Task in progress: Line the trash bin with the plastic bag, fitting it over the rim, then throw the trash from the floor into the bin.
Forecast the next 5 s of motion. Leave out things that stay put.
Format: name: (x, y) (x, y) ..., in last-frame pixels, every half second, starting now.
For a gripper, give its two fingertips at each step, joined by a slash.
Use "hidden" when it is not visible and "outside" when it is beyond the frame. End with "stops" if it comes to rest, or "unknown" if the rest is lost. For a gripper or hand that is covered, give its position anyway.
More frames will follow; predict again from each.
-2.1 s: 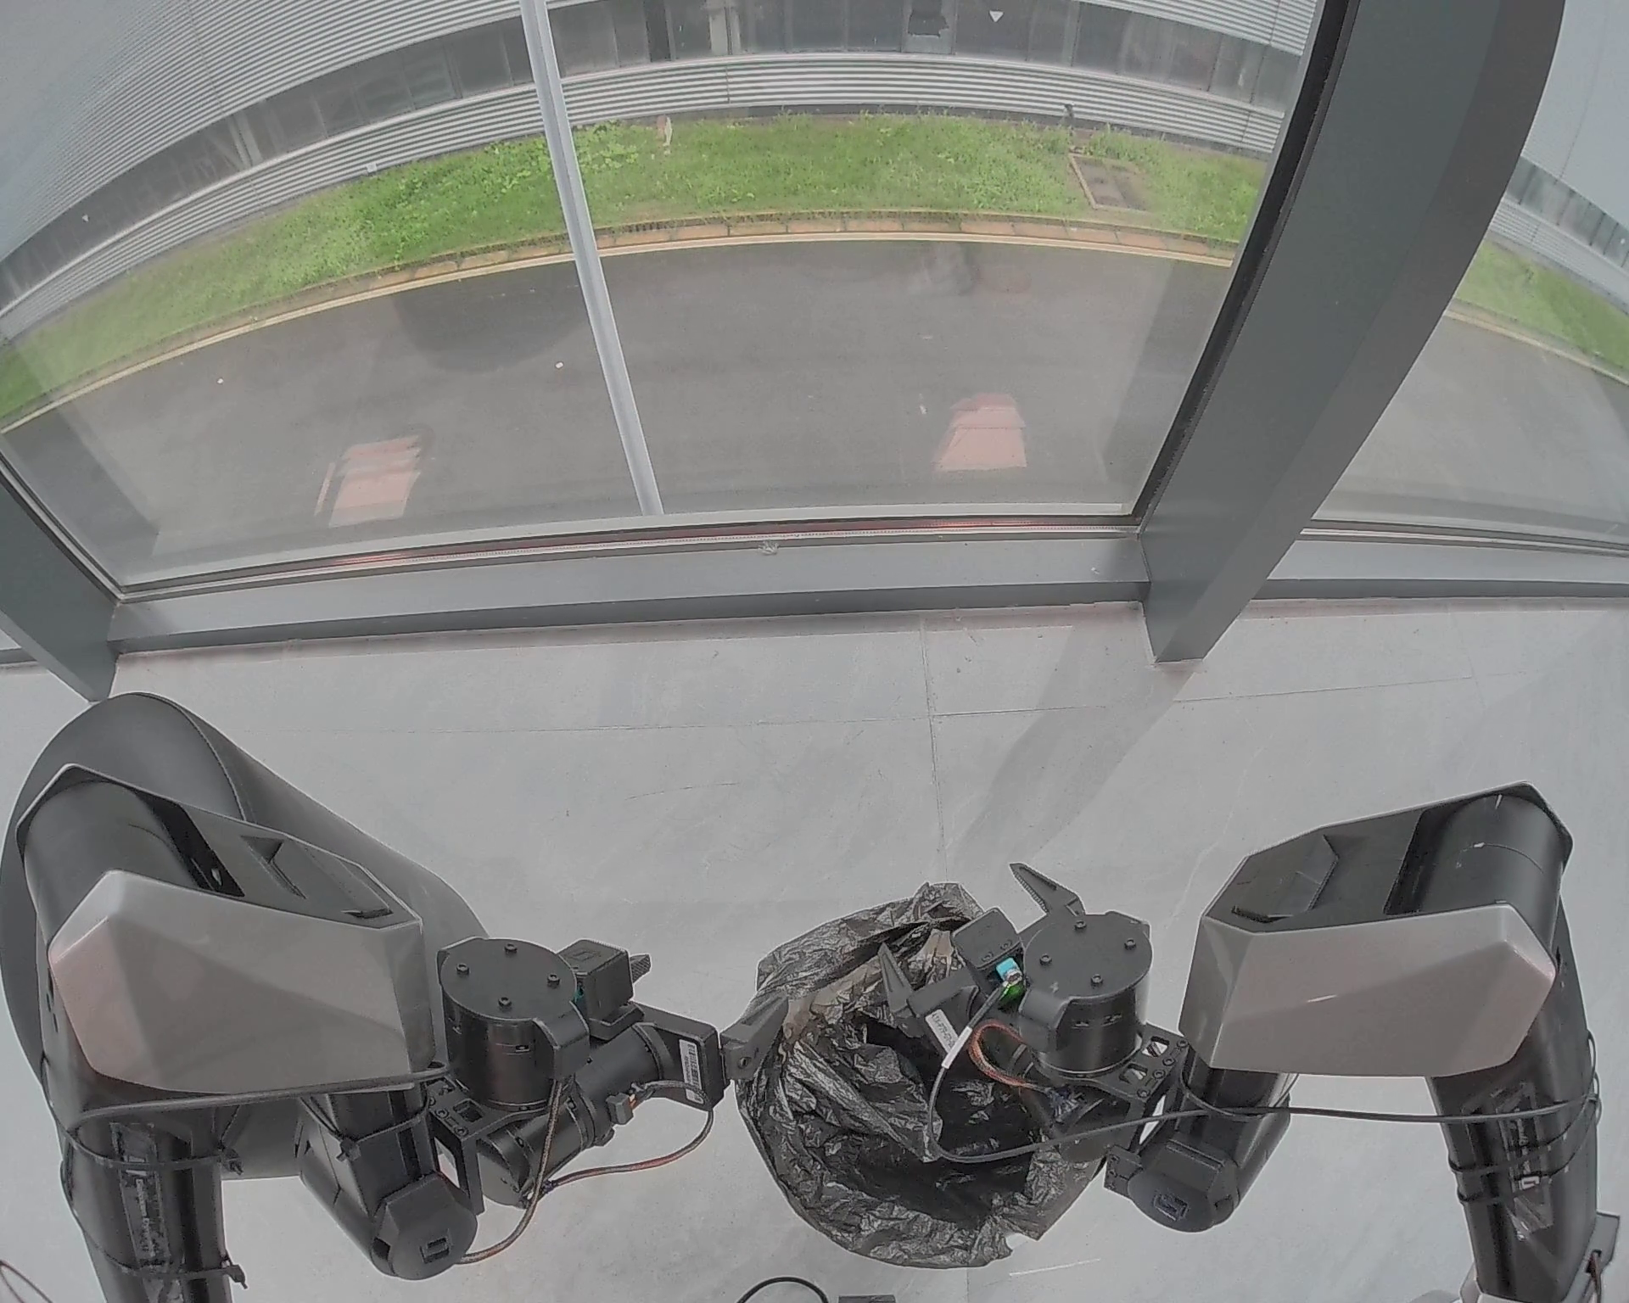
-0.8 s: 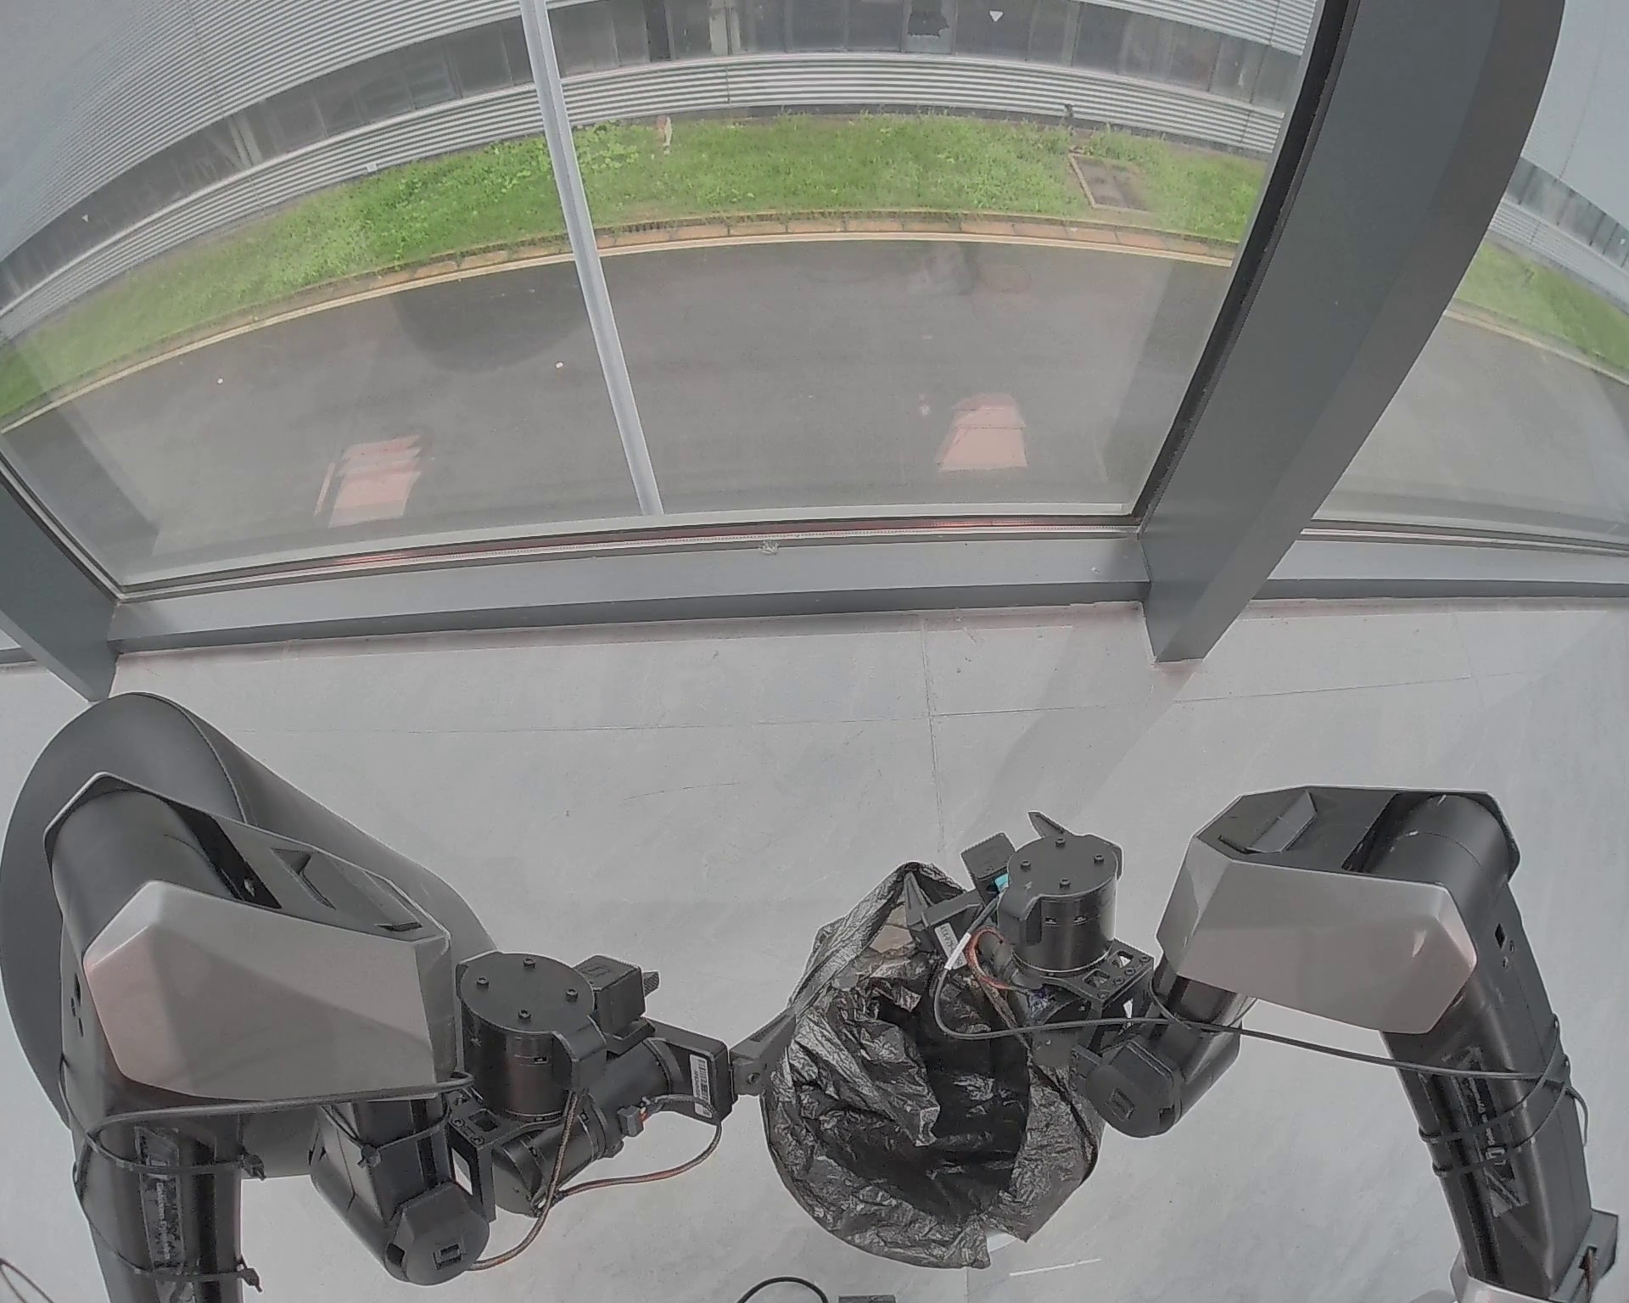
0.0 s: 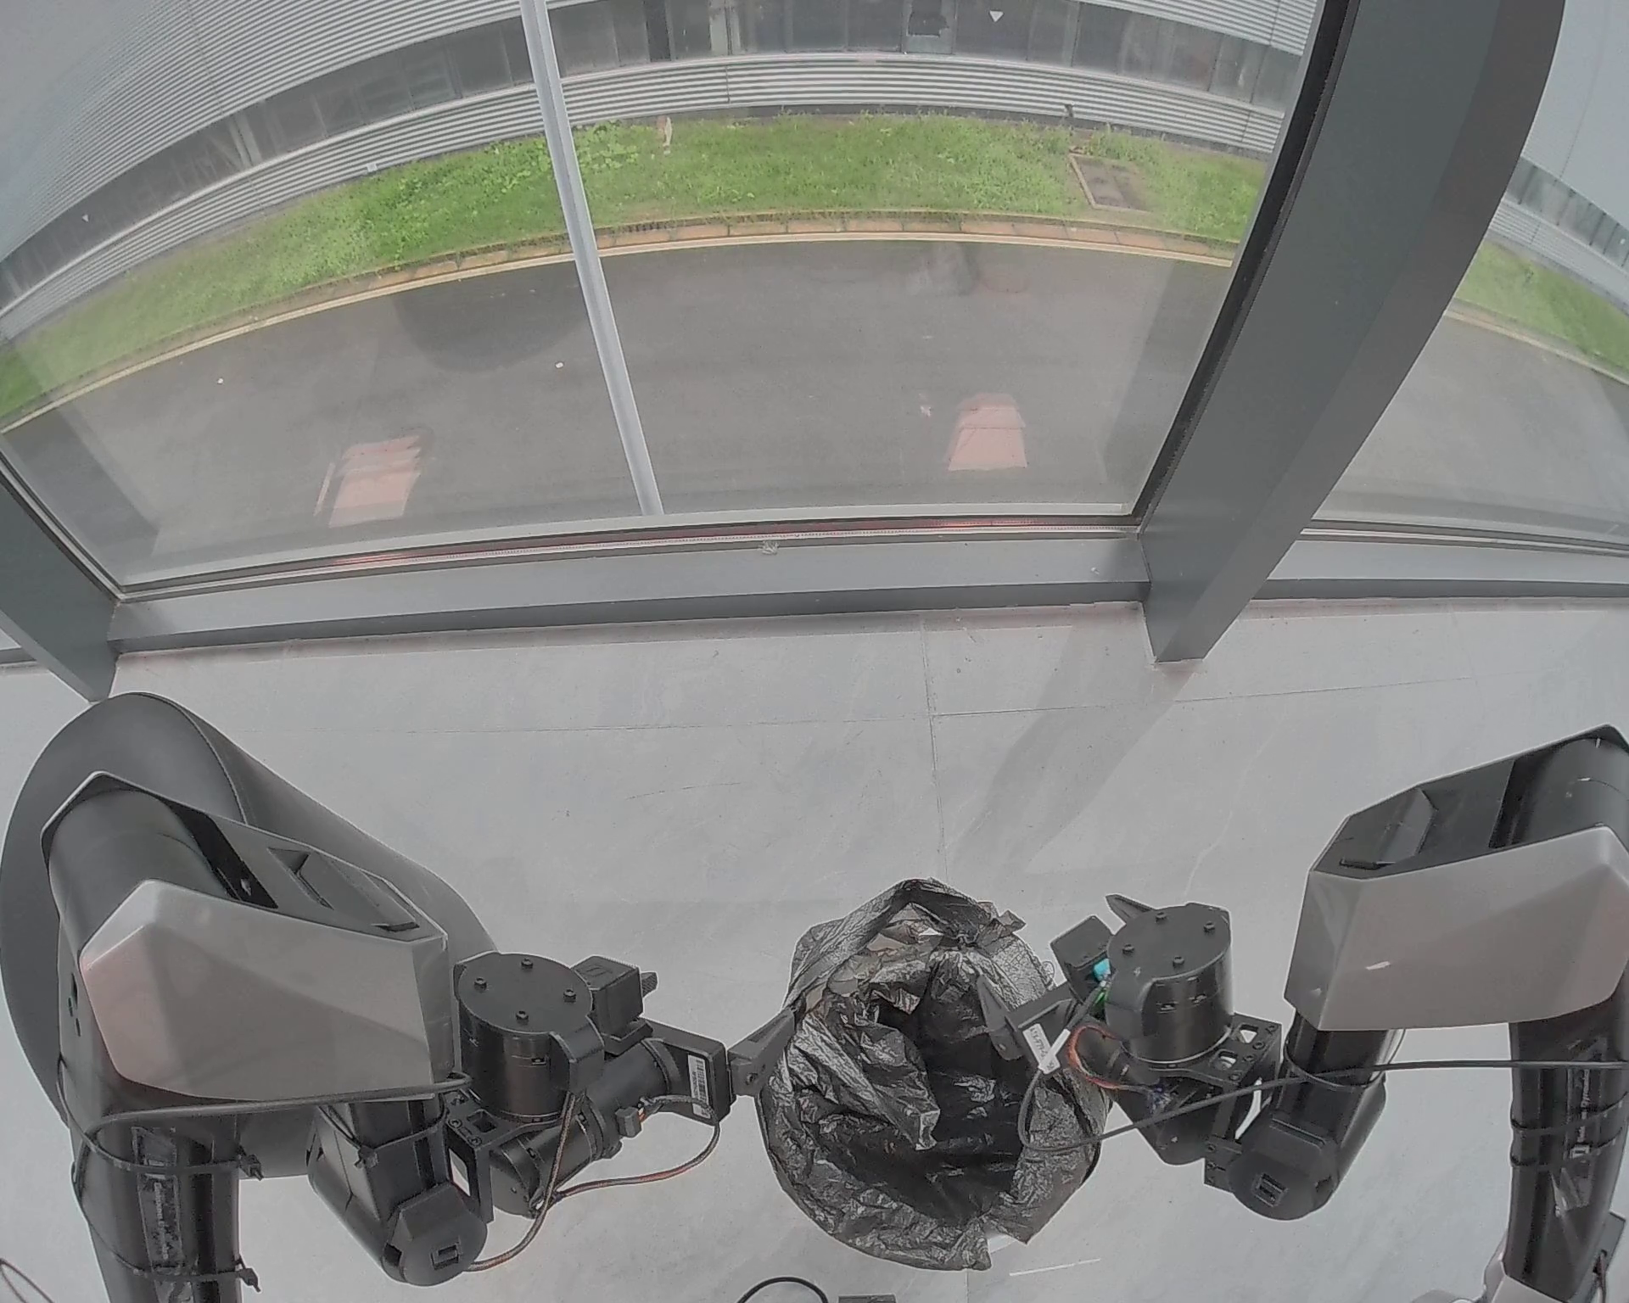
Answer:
black plastic bin liner: (926, 1074) (926, 1074) (928, 1075) (929, 1076) (937, 1079) (943, 1081) (942, 1085) (936, 1092) (919, 1105) (914, 1107) (901, 1105)
round trash bin: (929, 1094) (929, 1094) (929, 1094) (929, 1094) (935, 1090) (943, 1087) (942, 1090) (935, 1097) (914, 1112) (911, 1112) (900, 1110)
robot's left gripper: (658, 991)/(784, 1026) (659, 991)/(785, 1027) (658, 994)/(784, 1029) (658, 995)/(783, 1031) (661, 997)/(787, 1032) (662, 999)/(788, 1035) (665, 1002)/(791, 1038) (667, 1005)/(793, 1042) (668, 1004)/(794, 1040) (667, 1007)/(793, 1043) (711, 1012)/(831, 1085)
robot's right gripper: (989, 979)/(1108, 906) (1024, 1020)/(1141, 951) (1047, 1062)/(1161, 991) (1064, 1037)/(1181, 969) (1097, 1011)/(1212, 950) (1102, 986)/(1214, 933) (1096, 973)/(1202, 926) (1083, 995)/(1188, 947) (1075, 1017)/(1179, 954) (906, 1007)/(1022, 928) (914, 950)/(1037, 888)

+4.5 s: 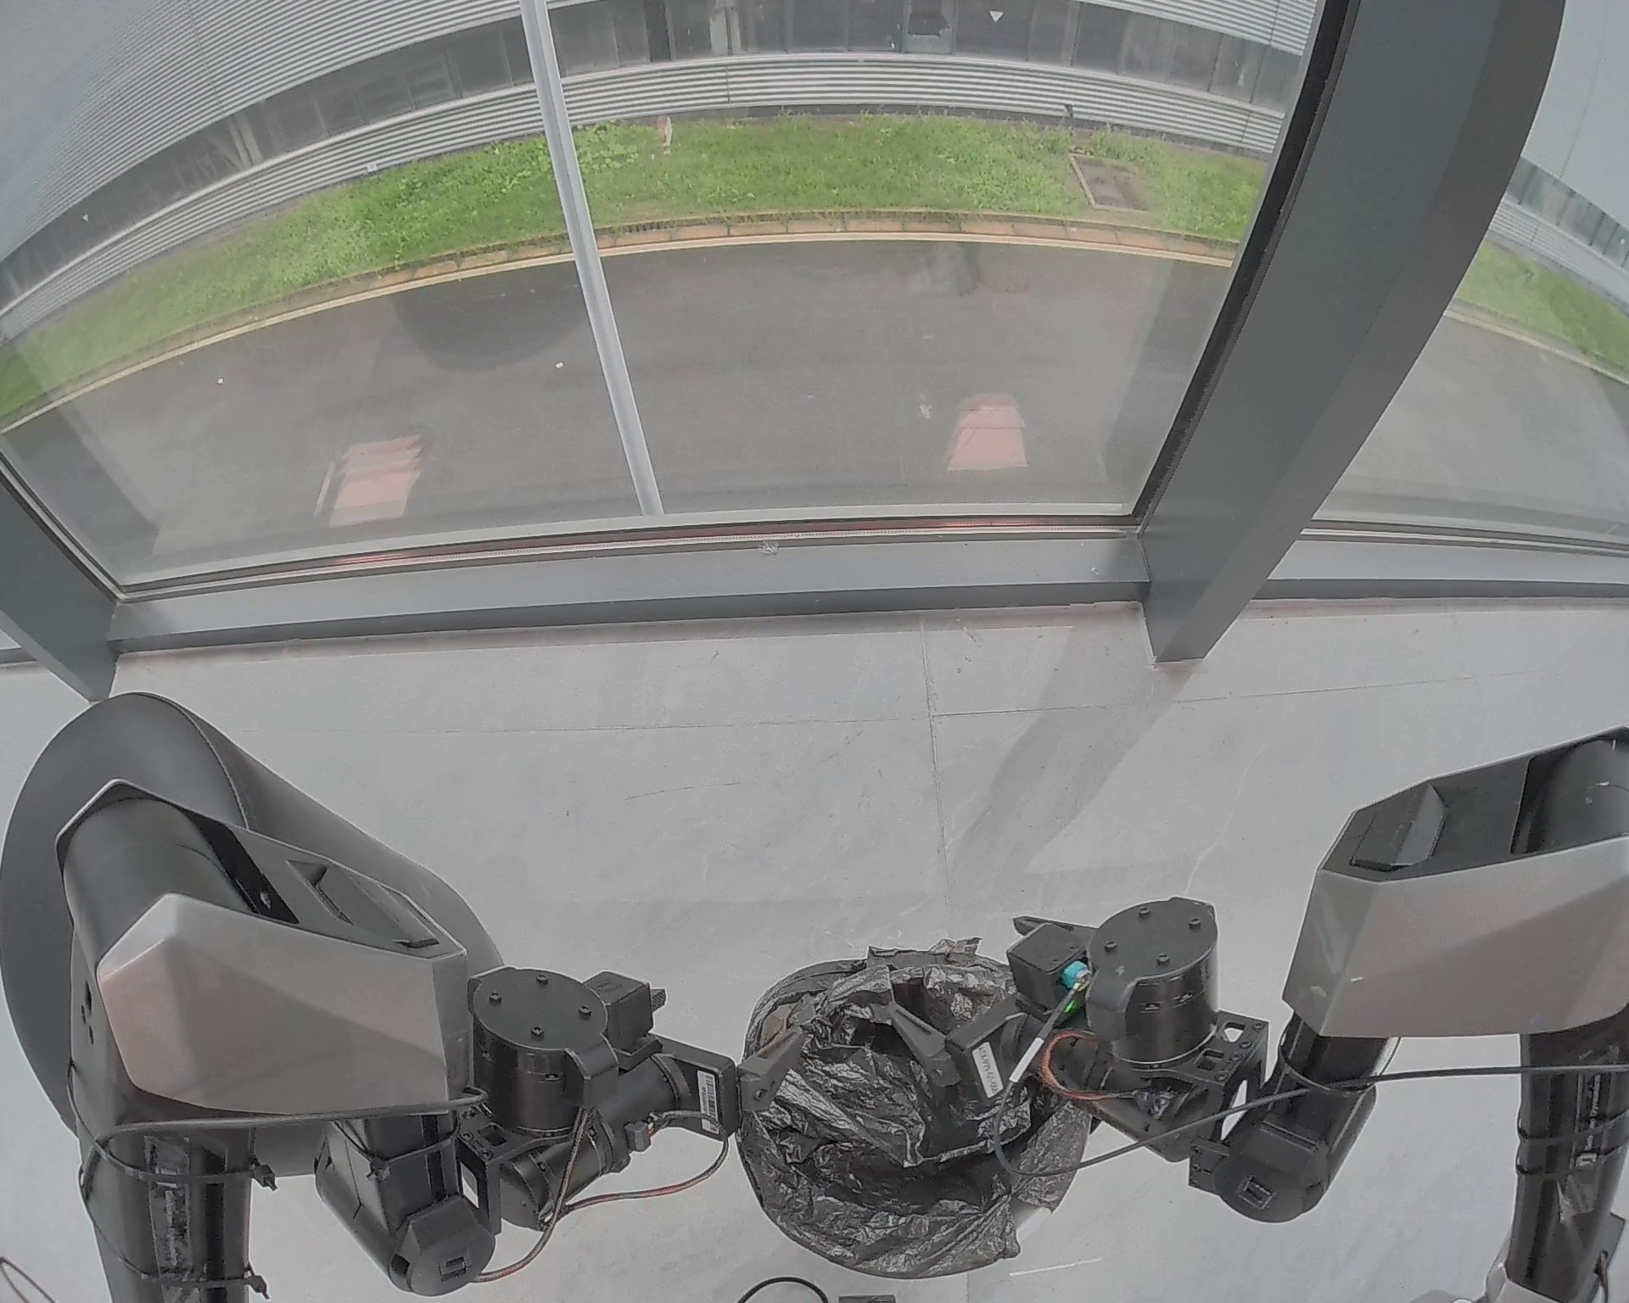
robot's left gripper: (667, 1007)/(793, 1043) (711, 1012)/(831, 1085) (707, 980)/(818, 1048) (723, 988)/(827, 1059) (754, 964)/(864, 1035) (738, 947)/(869, 1013) (625, 892)/(787, 949) (353, 762)/(489, 775) (248, 728)/(358, 729) (177, 667)/(262, 650) (187, 678)/(273, 659)
robot's right gripper: (906, 1007)/(1022, 928) (914, 950)/(1037, 888) (943, 922)/(1066, 871) (951, 914)/(1074, 865) (954, 912)/(1077, 863) (956, 919)/(1078, 869) (971, 915)/(1092, 867) (1001, 931)/(1116, 903) (988, 814)/(1100, 798) (999, 869)/(1093, 822) (989, 863)/(1078, 815)

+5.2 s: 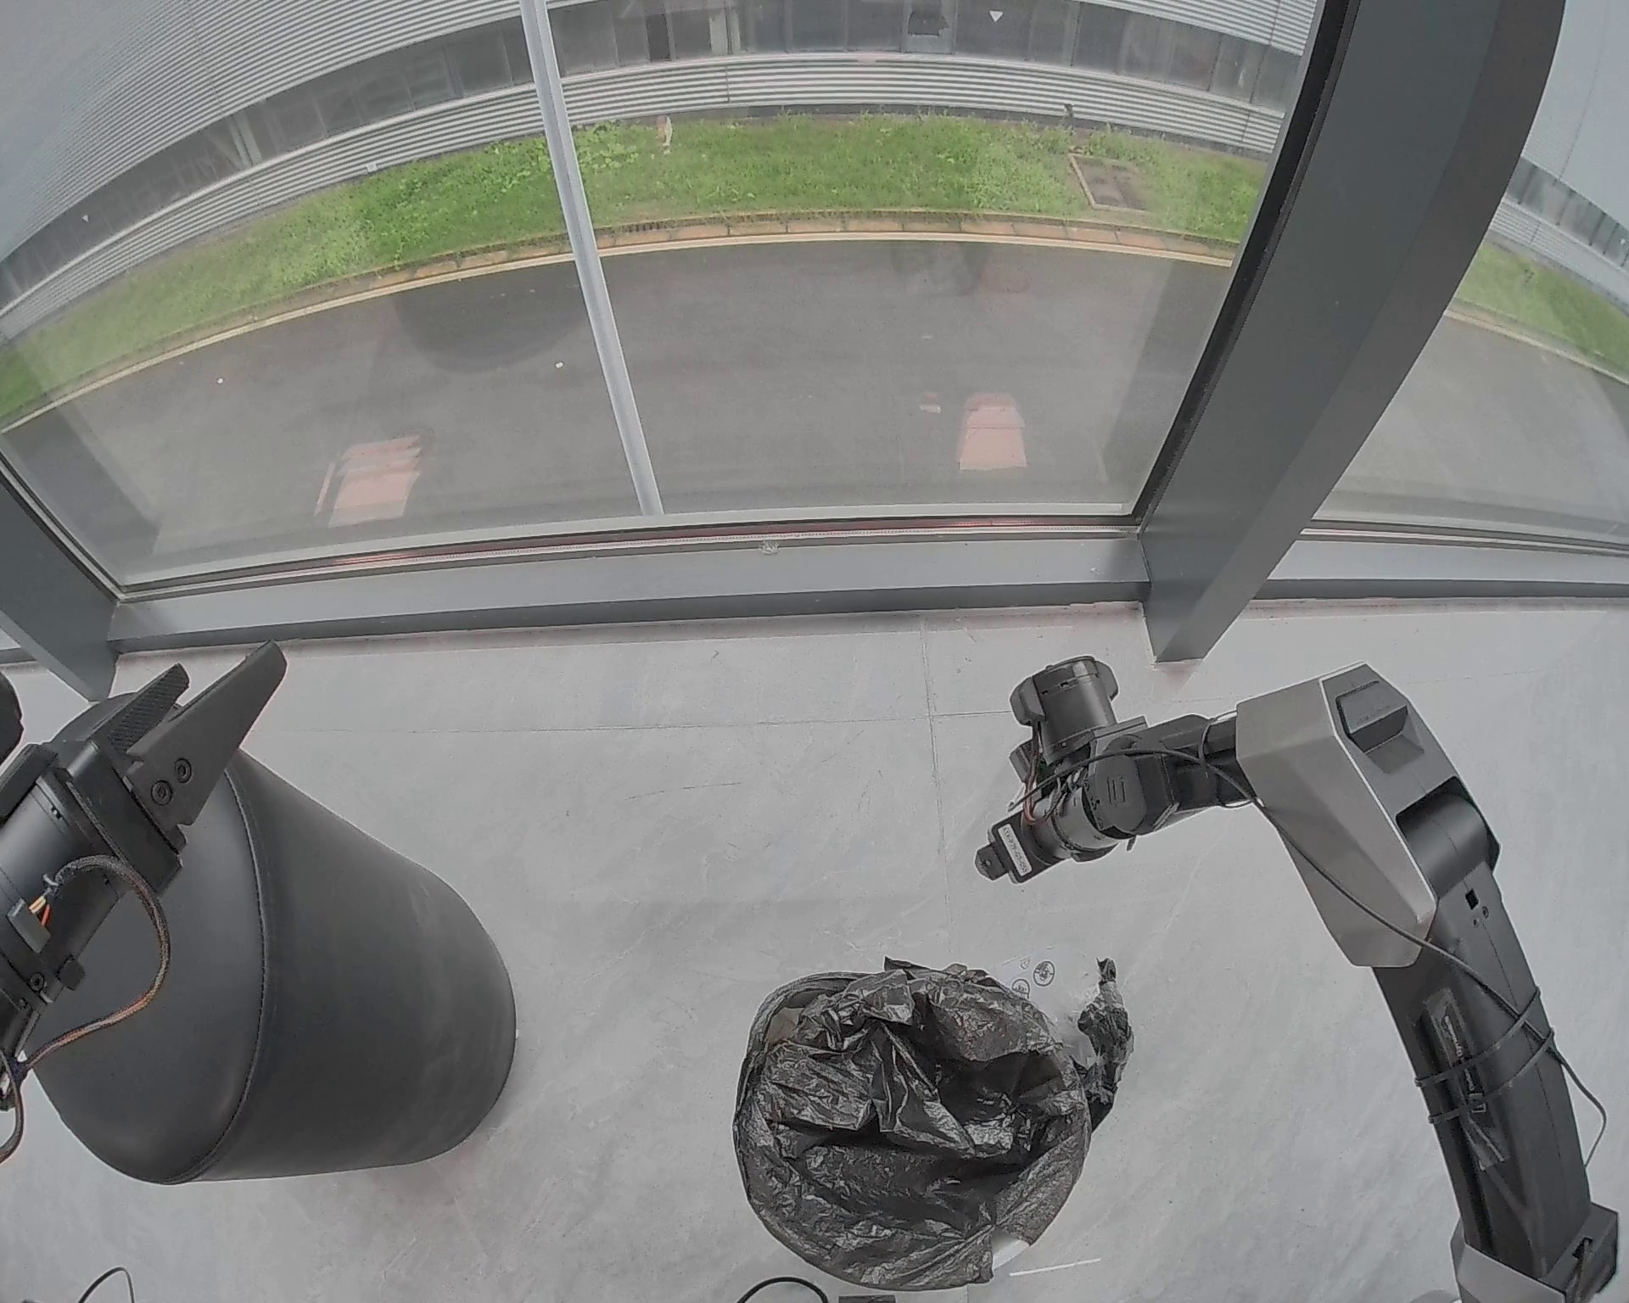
crumpled black and white plastic trash: (1072, 1043) (1072, 1043) (1072, 1043) (1071, 1044) (1070, 1048) (1069, 1051) (1082, 1027) (1095, 1003) (1128, 901) (1161, 799) (1090, 929)
robot's left gripper: (190, 681)/(278, 662) (200, 689)/(291, 671) (204, 692)/(296, 674) (206, 695)/(298, 677) (212, 701)/(306, 683) (214, 704)/(308, 687) (214, 703)/(308, 686) (215, 705)/(309, 688) (181, 682)/(268, 666) (42, 837)/(129, 855) outside/(78, 1062)
robot's right gripper: (985, 864)/(1073, 816) (988, 926)/(1076, 882) (994, 958)/(1081, 914) (995, 981)/(1083, 941) (1003, 1011)/(1089, 970) (1014, 1011)/(1103, 976) (1058, 991)/(1065, 988) (1091, 937)/(1098, 935) (1167, 783)/(1176, 781) (1170, 680)/(1182, 678) (1076, 767)/(1091, 761)

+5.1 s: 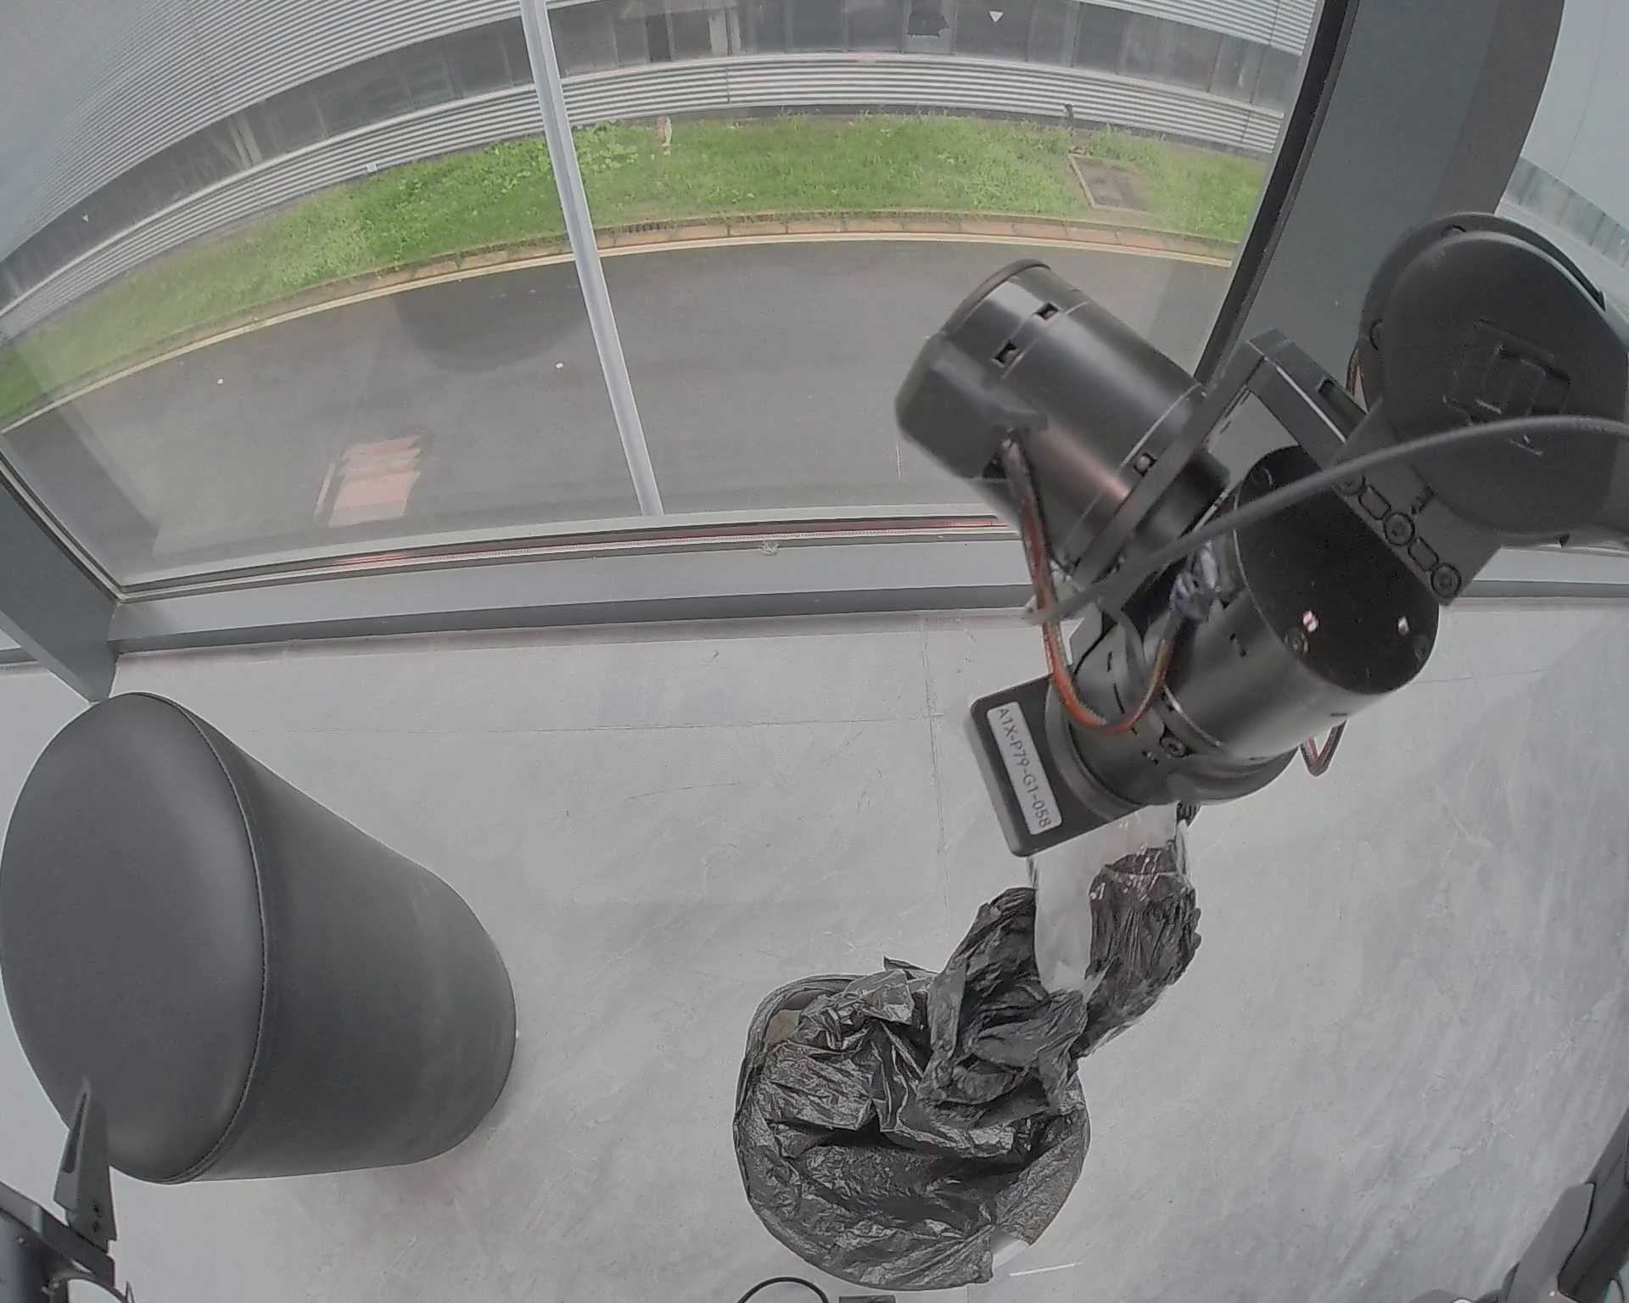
crumpled black and white plastic trash: (1074, 954) (1023, 1038) (972, 1084) (942, 1120) (973, 1134) (983, 1157) (961, 1158) (937, 1136) (949, 1131) stops
robot's left gripper: outside/(96, 1084) (51, 1084)/(172, 1150) (41, 1088)/(150, 1133) (87, 1115)/(203, 1176) stops
robot's right gripper: (1055, 781)/(1071, 775) (981, 856)/(998, 848) (921, 954)/(935, 946) (884, 1018)/(896, 1011) (926, 1065)/(936, 1058) (952, 1109)/(960, 1102) (916, 1094)/(924, 1088) (892, 1067)/(900, 1061) (844, 1103)/(949, 1021) (856, 1089)/(927, 1036) (900, 1063)/(905, 1060)

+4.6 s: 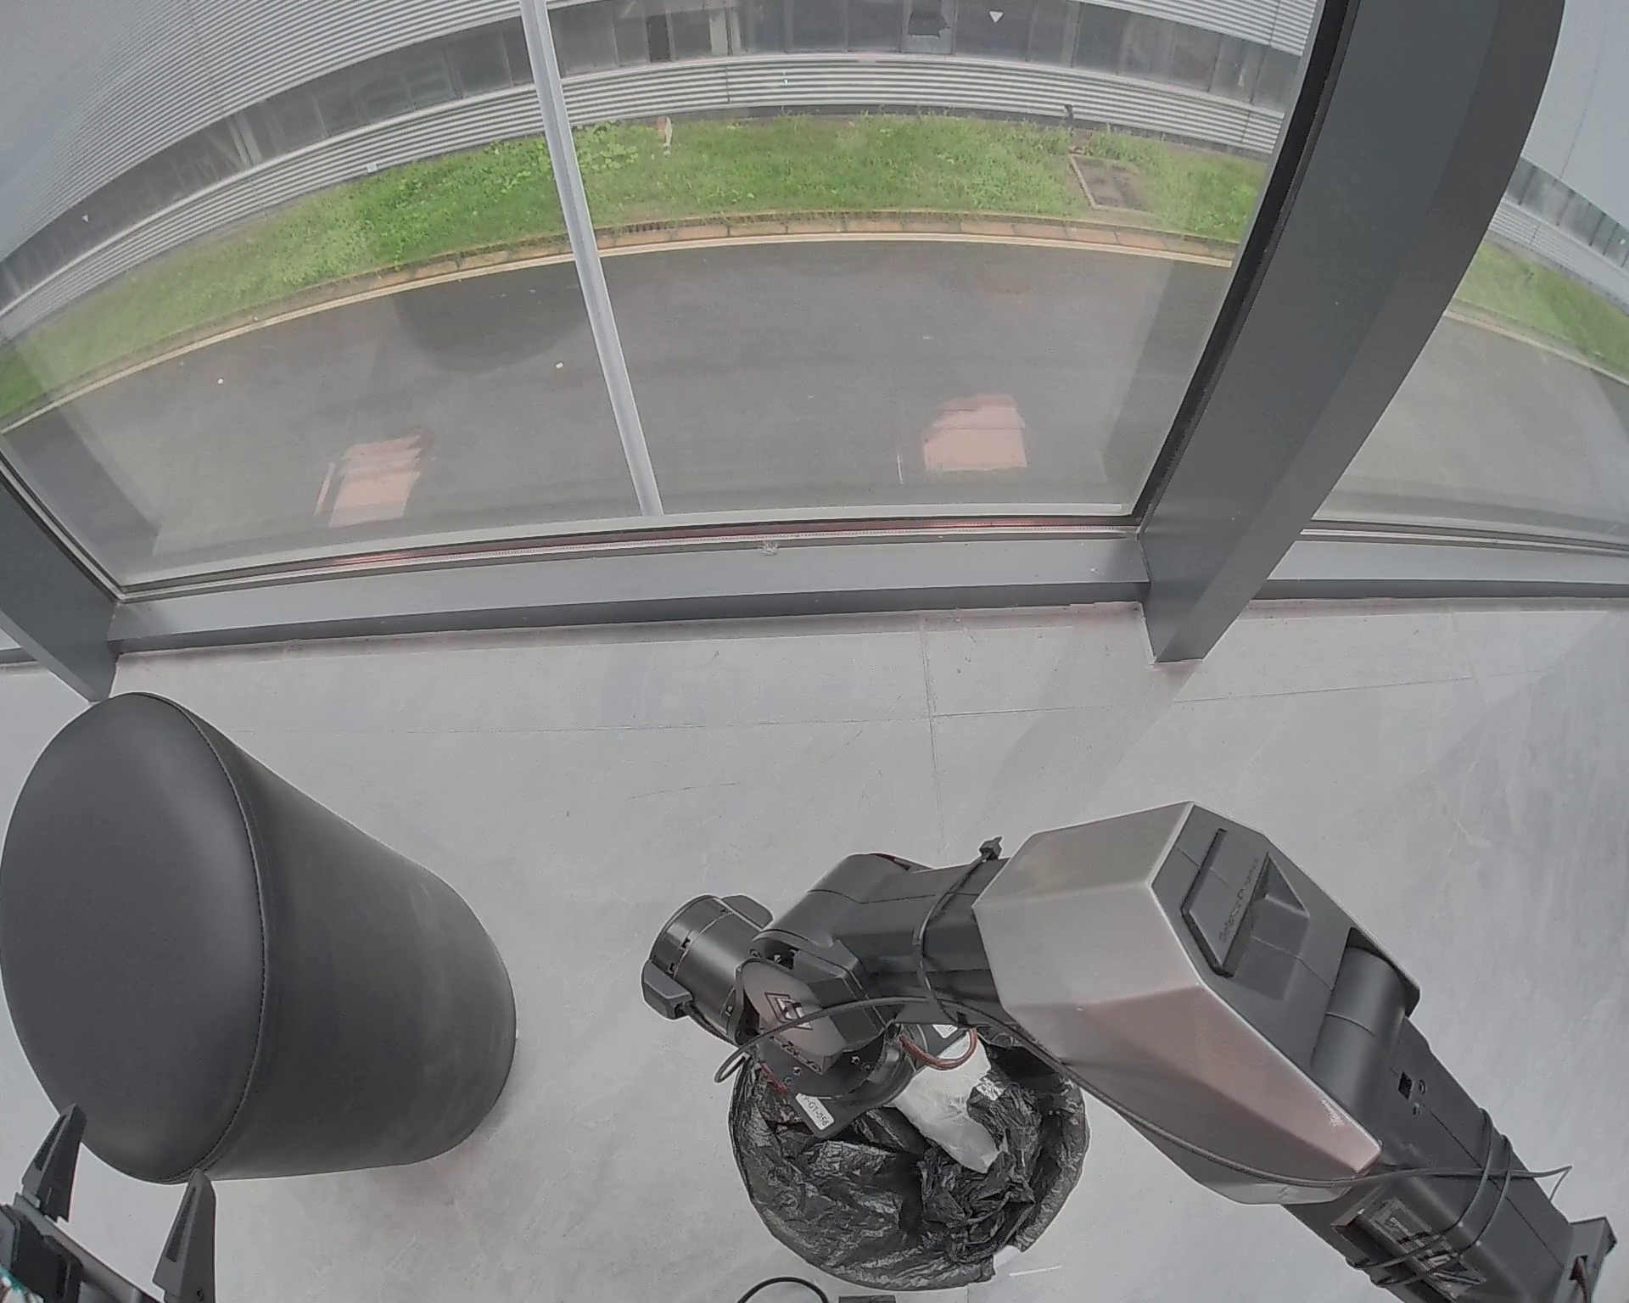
black plastic bin liner: (909, 1127) (909, 1127) (909, 1127) (878, 1102) (871, 1110) (868, 1107) (860, 1107) (878, 1125) stops
round trash bin: (911, 1125) (911, 1125) (911, 1125) (883, 1105) (873, 1110) (871, 1107) (863, 1107) (878, 1125) stops
crumpled black and white plastic trash: (952, 1127) (952, 1129) (952, 1130) (939, 1132) (921, 1143) (916, 1148) hidden hidden (910, 1139) stops
robot's right gripper: (876, 1074)/(907, 1051) (919, 1067)/(924, 1064) (915, 1065)/(919, 1062) (897, 1071)/(901, 1069) (896, 1073)/(900, 1071) (933, 1111)/(937, 1107) (955, 1185)/(959, 1182) (983, 1184)/(987, 1182) (978, 1175)/(982, 1173) (939, 1135)/(943, 1133) (930, 1055)/(935, 1052)

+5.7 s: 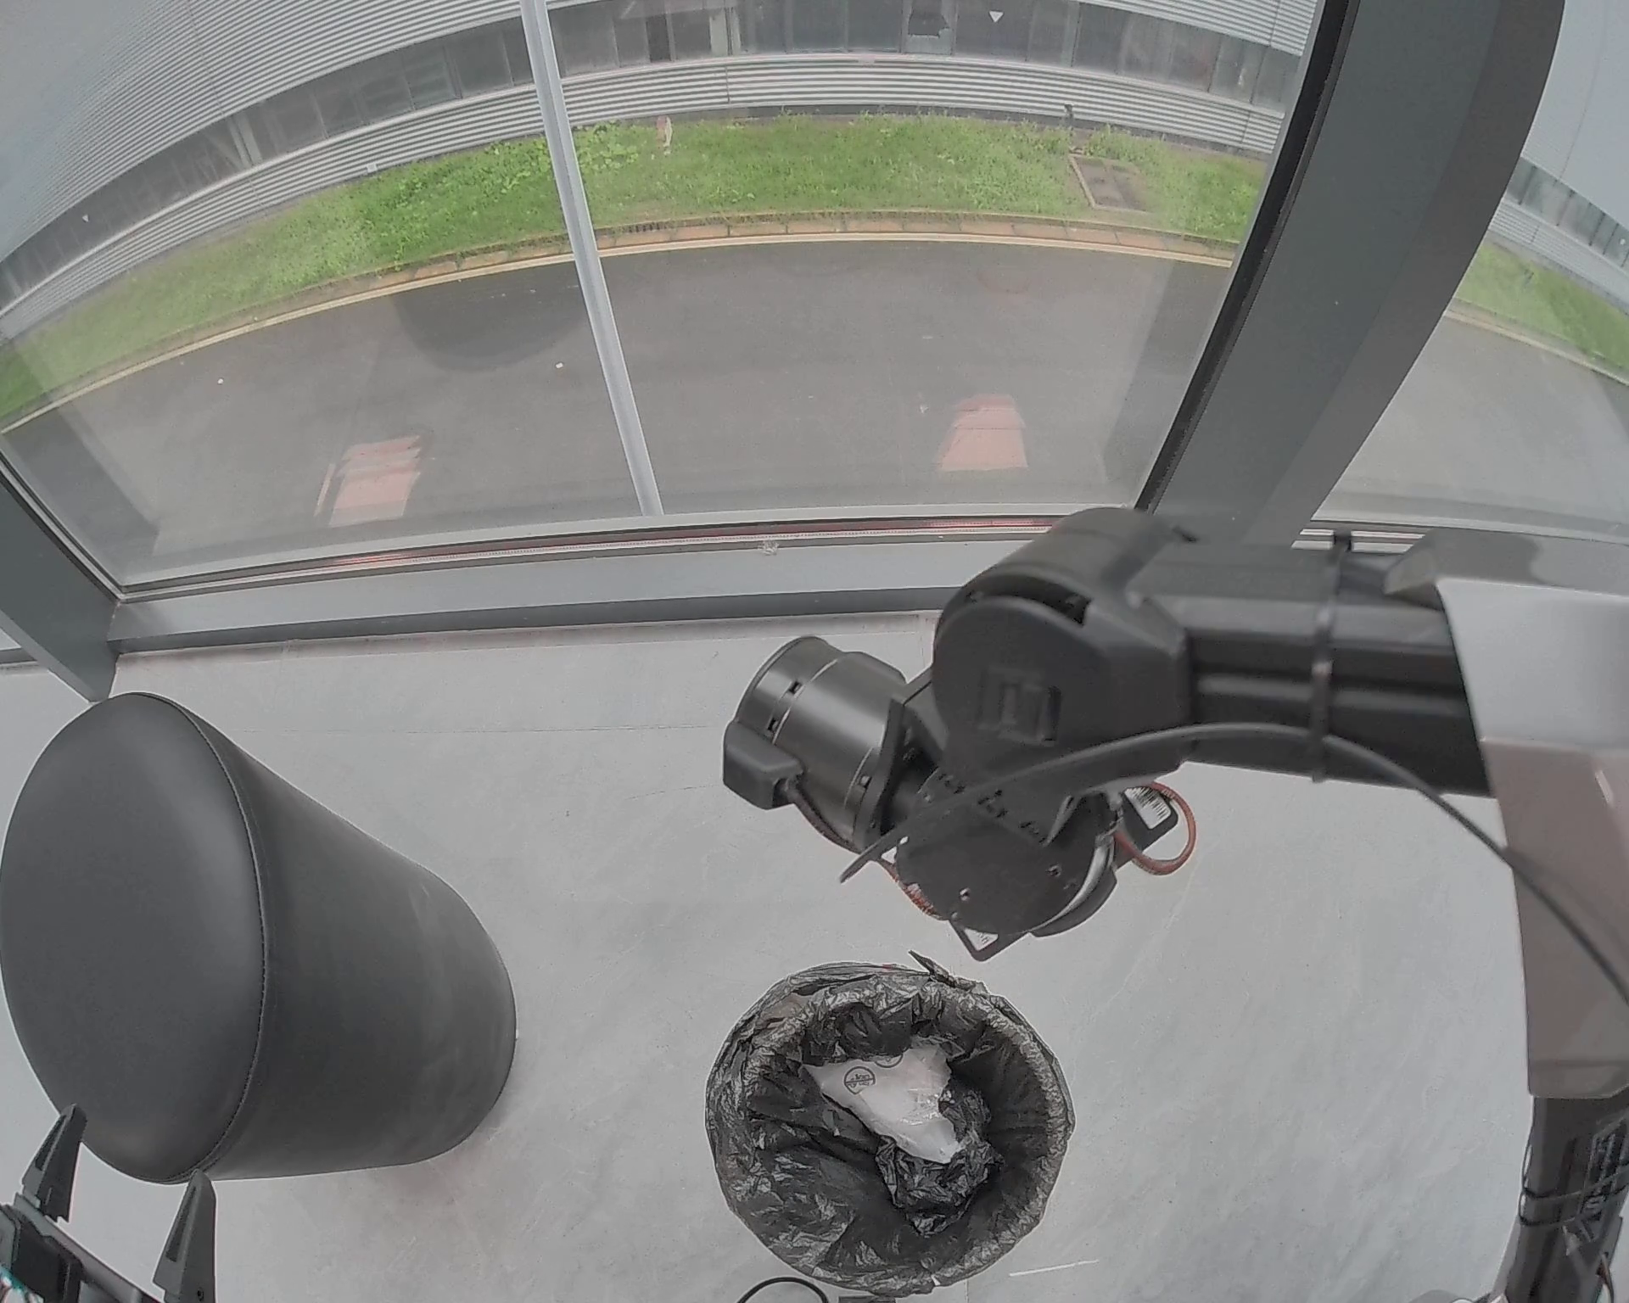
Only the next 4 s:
robot's right gripper: (1066, 853)/(1072, 849) (1325, 695)/(1332, 689) (1588, 570)/(1593, 565) outside outside outside outside outside (1584, 1060)/(1587, 1057)

